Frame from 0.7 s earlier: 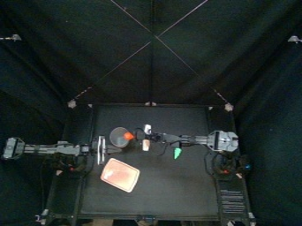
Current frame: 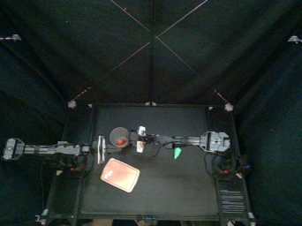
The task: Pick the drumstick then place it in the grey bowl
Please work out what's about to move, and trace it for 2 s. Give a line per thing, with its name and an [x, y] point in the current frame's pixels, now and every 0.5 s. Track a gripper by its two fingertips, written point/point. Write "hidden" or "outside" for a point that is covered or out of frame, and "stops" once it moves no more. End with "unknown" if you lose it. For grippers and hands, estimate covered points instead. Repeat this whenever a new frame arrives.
right gripper: [126, 132]/[124, 143] [143, 138]/[142, 150] [159, 144]/[158, 155] [167, 145]/[166, 156] [167, 145]/[166, 157]

